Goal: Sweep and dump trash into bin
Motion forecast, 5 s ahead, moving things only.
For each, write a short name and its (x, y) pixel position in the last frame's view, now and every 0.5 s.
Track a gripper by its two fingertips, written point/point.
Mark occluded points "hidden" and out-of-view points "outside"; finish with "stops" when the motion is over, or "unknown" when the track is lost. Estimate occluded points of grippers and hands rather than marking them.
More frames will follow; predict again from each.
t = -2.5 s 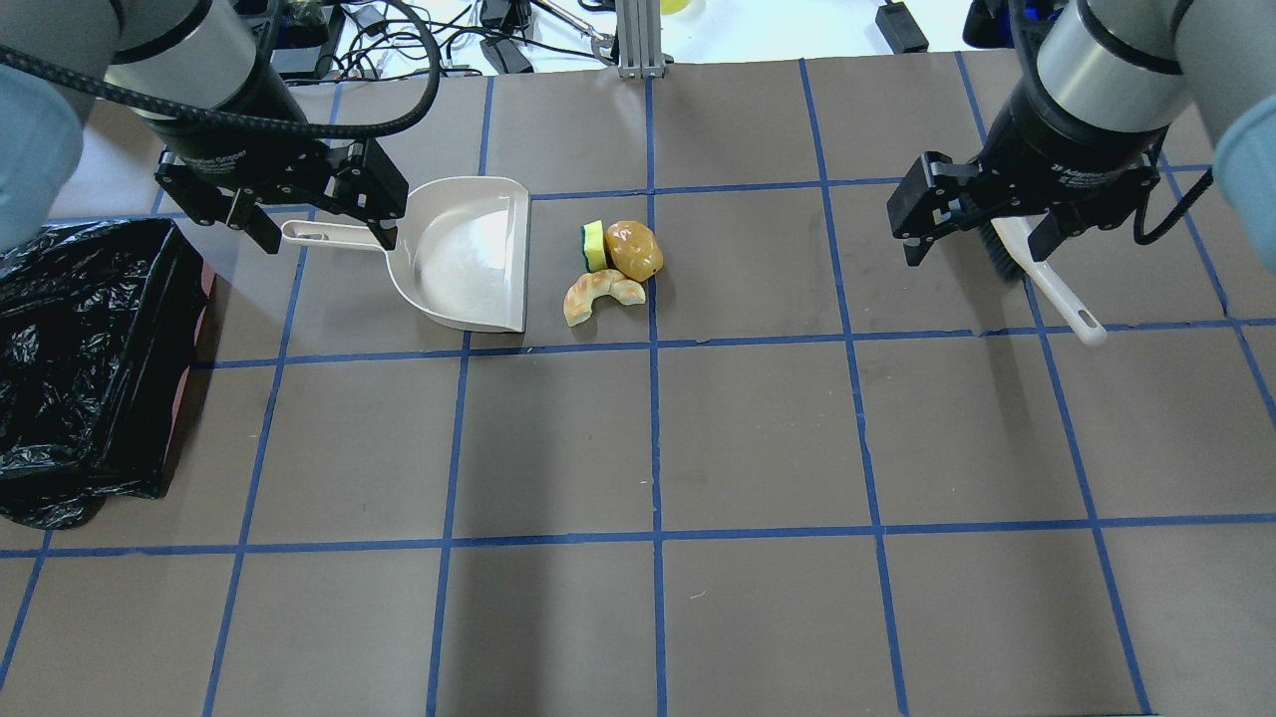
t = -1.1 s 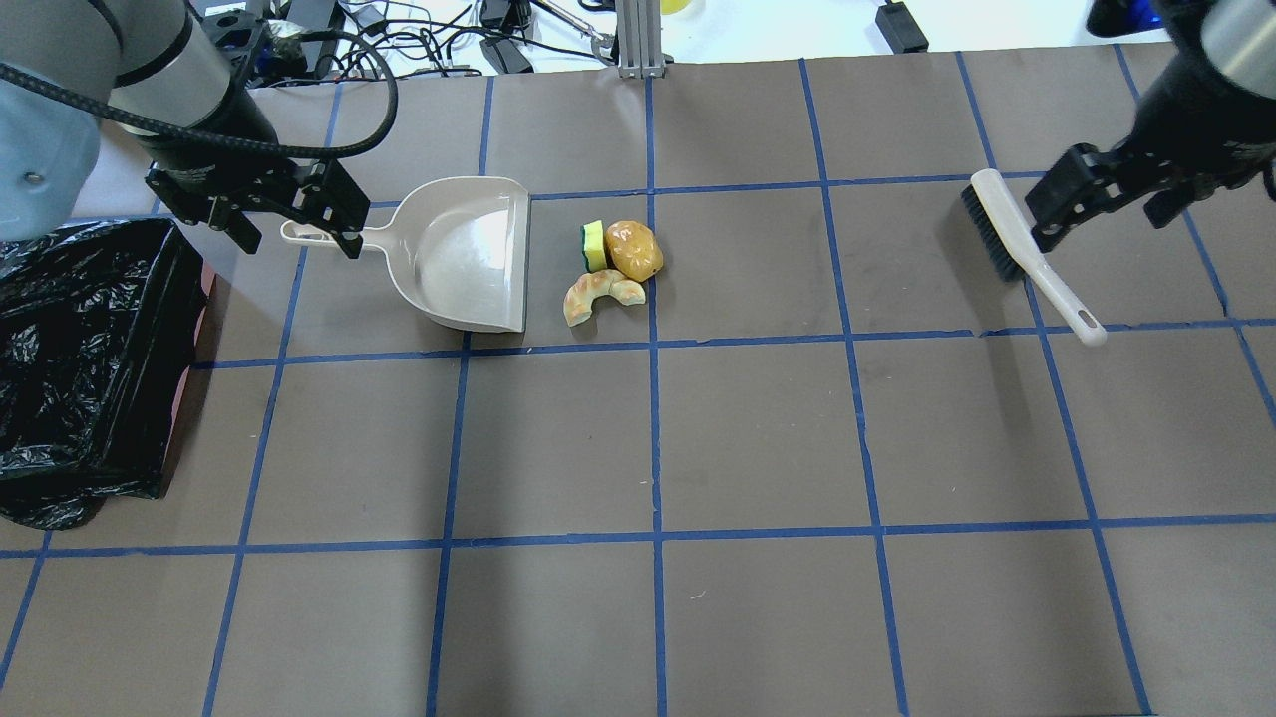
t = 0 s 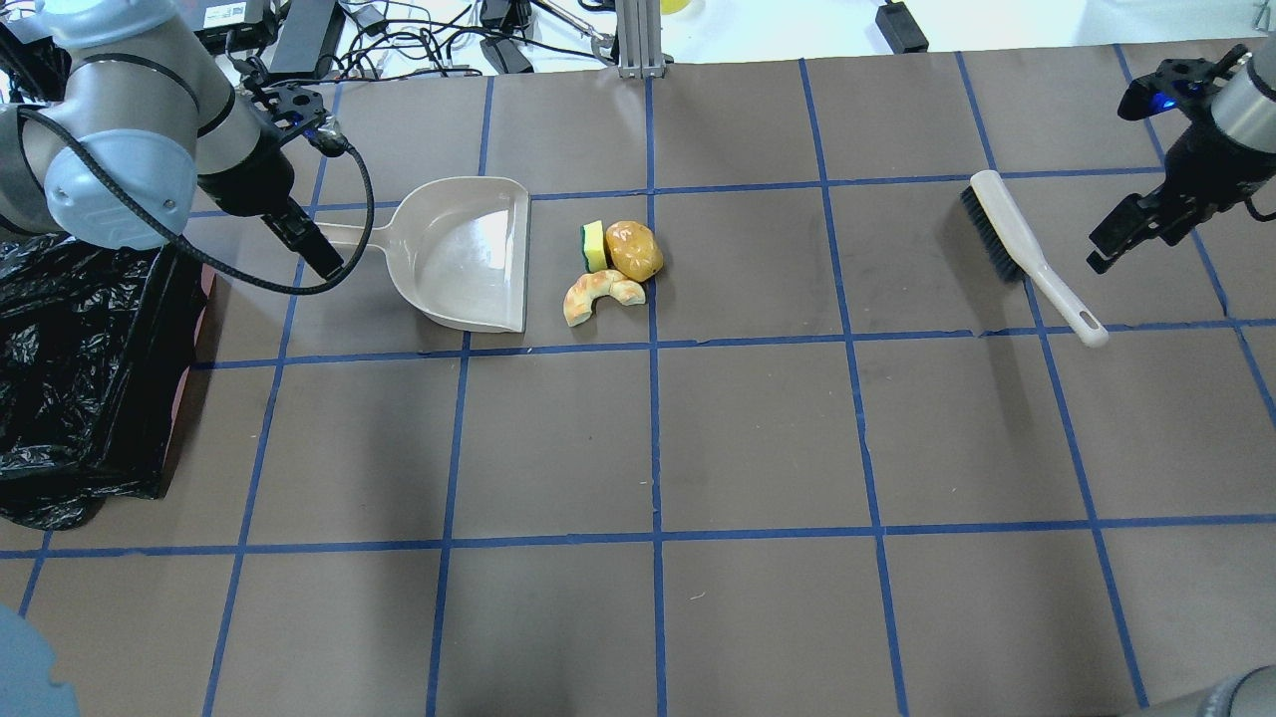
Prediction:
white hand brush with black bristles: (1025, 249) (1025, 249) (1025, 249) (1025, 249) (1025, 249) (1022, 246) (1016, 240) (1010, 234) (917, 226) (815, 229) (736, 249)
robot's left gripper: (296, 238)/(340, 281) (322, 216)/(337, 274) (337, 206)/(340, 264) (343, 211)/(343, 264) (348, 223)/(347, 263) (350, 237)/(350, 257) (348, 232)/(347, 252) (351, 235)/(349, 255) stops
robot's right gripper: (1096, 266)/(1163, 241) (1066, 309)/(1129, 284) (1053, 323)/(1108, 302) (1053, 316)/(1106, 296) (1051, 313)/(1100, 296) (1048, 308)/(1093, 293) (1062, 304)/(1079, 298) (1046, 294)/(1064, 291) (930, 274)/(951, 274) (801, 274)/(822, 276) (725, 298)/(746, 299)

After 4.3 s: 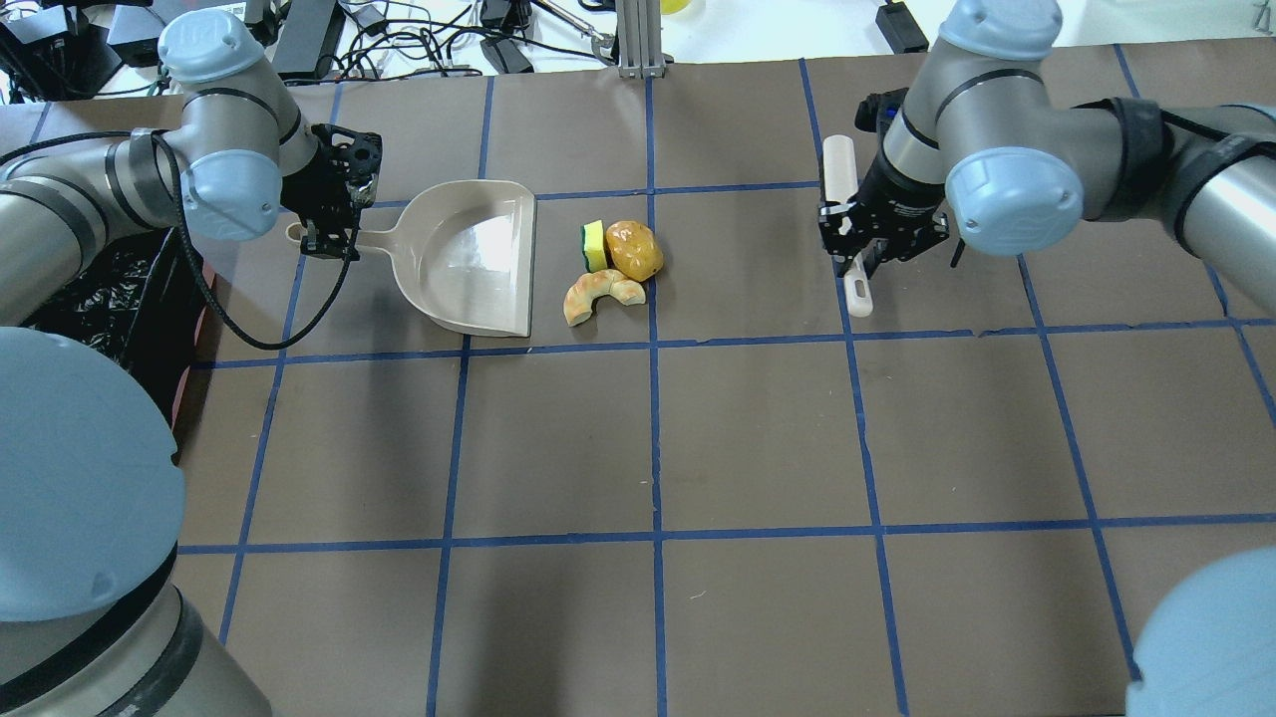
white hand brush with black bristles: (845, 221) (766, 241) (701, 261) (652, 269) (577, 269) (511, 285) (506, 280) (559, 287) (598, 326) (576, 361) (535, 354)
yellow-green sponge: (594, 245) (594, 245) (593, 245) (579, 243) (477, 241) hidden (447, 303) stops
round golden-brown bun: (634, 249) (634, 249) (633, 248) (613, 240) (539, 229) hidden (447, 239) stops
croissant: (602, 295) (602, 295) (602, 295) (591, 301) (559, 309) hidden hidden (552, 311) hidden hidden hidden
robot's right gripper: (845, 273)/(865, 275) (748, 288)/(769, 289) (700, 312)/(721, 313) (650, 323)/(670, 324) (571, 320)/(591, 322) (496, 335)/(517, 337) (488, 317)/(510, 319) (543, 301)/(566, 306) (569, 356)/(589, 365) (535, 389)/(554, 399) (503, 383)/(522, 393)

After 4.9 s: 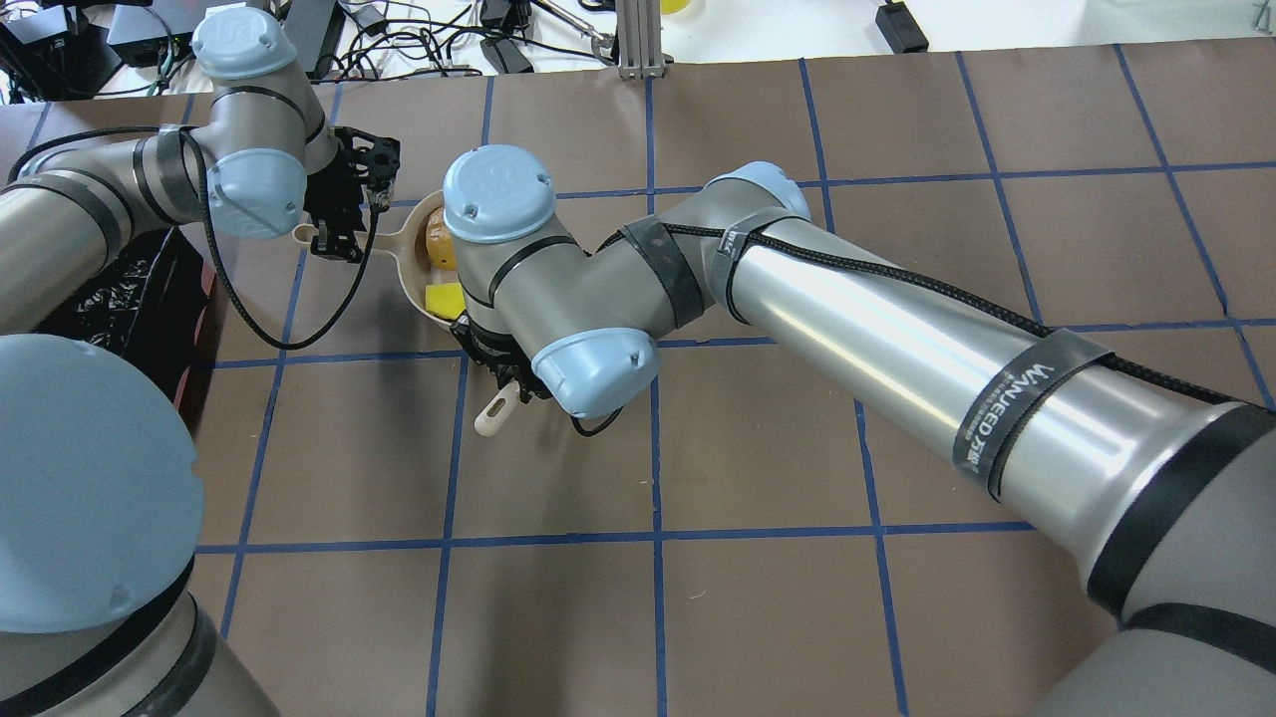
beige dustpan: (455, 259) (456, 259) (456, 259) (453, 251) (439, 235) (336, 221) (186, 236) (33, 282) (4, 282) stops
white hand brush with black bristles: (548, 364) (502, 326) (460, 288) (505, 268) (644, 230) (804, 211) (939, 206) (1017, 214) (1032, 220) (1028, 225) (1025, 228)
yellow-green sponge: (449, 301) hidden hidden (443, 288) (437, 268) (332, 259) (173, 276) (30, 307) hidden hidden hidden
round golden-brown bun: (451, 239) hidden hidden hidden (431, 213) (324, 204) (167, 218) (30, 247) hidden hidden hidden
croissant: hidden hidden hidden hidden (483, 217) (379, 202) (229, 216) (63, 261) hidden hidden hidden
robot's left gripper: (362, 244)/(359, 264) (365, 242)/(361, 262) (365, 241)/(361, 261) (360, 239)/(357, 259) (348, 231)/(345, 252) (258, 236)/(253, 258) (72, 246)/(62, 271) outside outside outside outside
robot's right gripper: (509, 386)/(527, 397) (475, 358)/(494, 367) (427, 320)/(447, 329) (472, 307)/(493, 317) (620, 277)/(641, 284) (789, 257)/(813, 261) (957, 255)/(981, 257) (1032, 271)/(1055, 271) (1051, 276)/(1072, 275) (1043, 282)/(1064, 281) (1040, 282)/(1060, 282)

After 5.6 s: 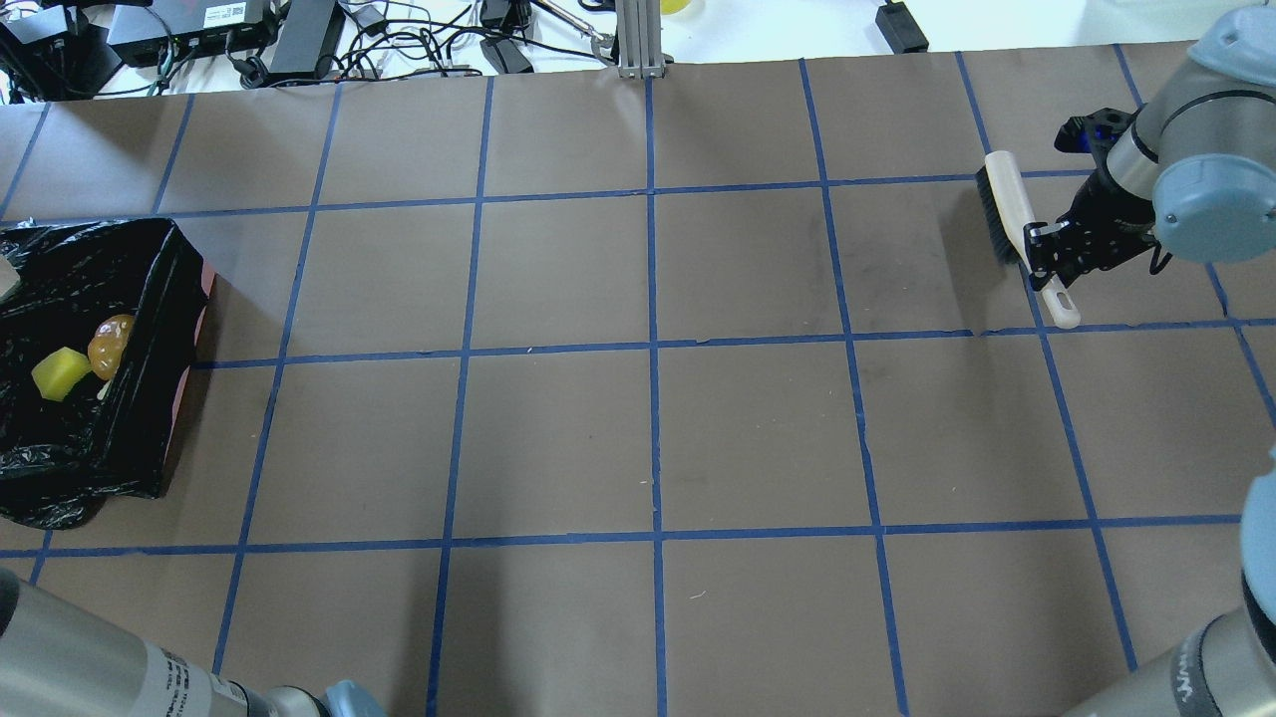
beige dustpan: (2, 279) (6, 269) (46, 252) (172, 227) (307, 235) (391, 242) (441, 248) (451, 252) stops
robot's left gripper: outside outside outside (56, 179)/(42, 201) (204, 201)/(194, 222) (297, 222)/(291, 241) (352, 228)/(347, 247) (359, 232)/(354, 251) (361, 225)/(354, 265) (329, 205)/(326, 252) (288, 185)/(307, 235)
robot's right gripper: (1035, 285)/(1056, 285) (1032, 291)/(1052, 291) (1022, 281)/(1075, 281) (1034, 252)/(1112, 251) (1072, 222)/(1162, 221) (1105, 206)/(1210, 203) (1065, 204)/(1170, 197) (977, 214)/(1076, 197) (910, 245)/(1006, 217) stops

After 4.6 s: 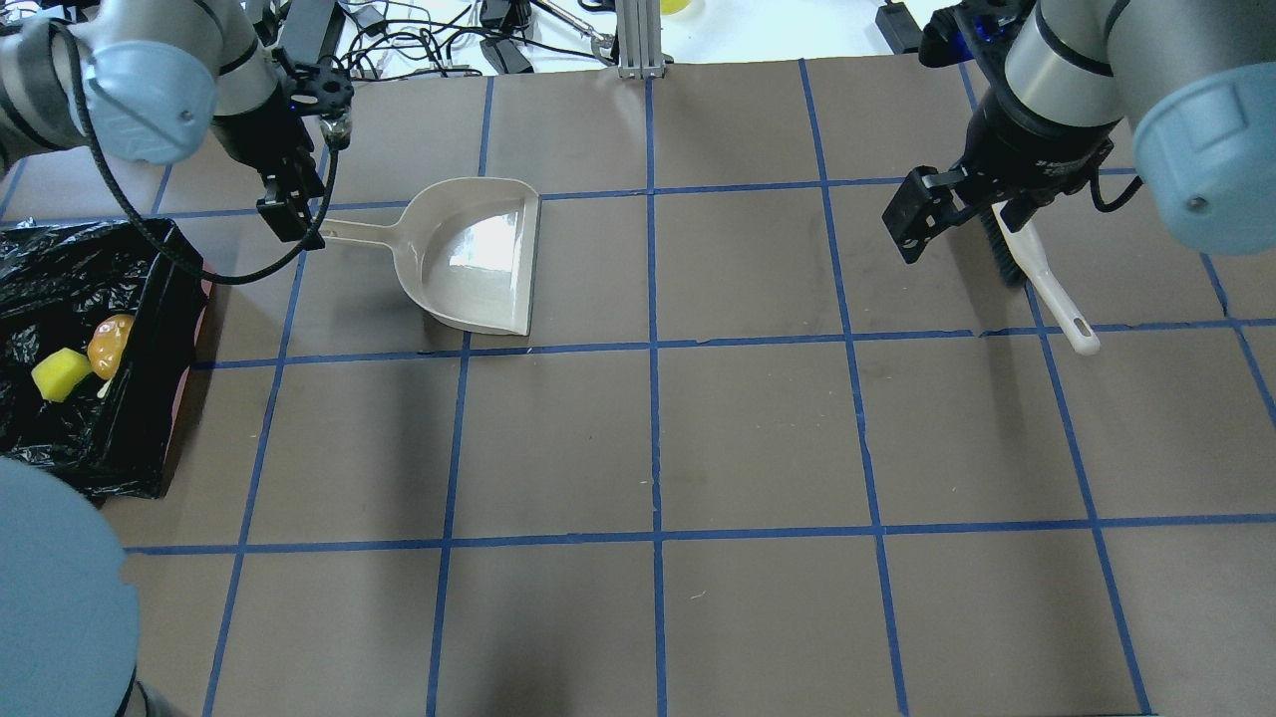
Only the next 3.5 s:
robot's left gripper: (320, 201)/(319, 249) (281, 184)/(305, 235) (228, 193)/(297, 223) (228, 202)/(325, 204) (280, 212)/(381, 207) (271, 211)/(375, 212) (286, 219)/(389, 212) (287, 222)/(390, 213)

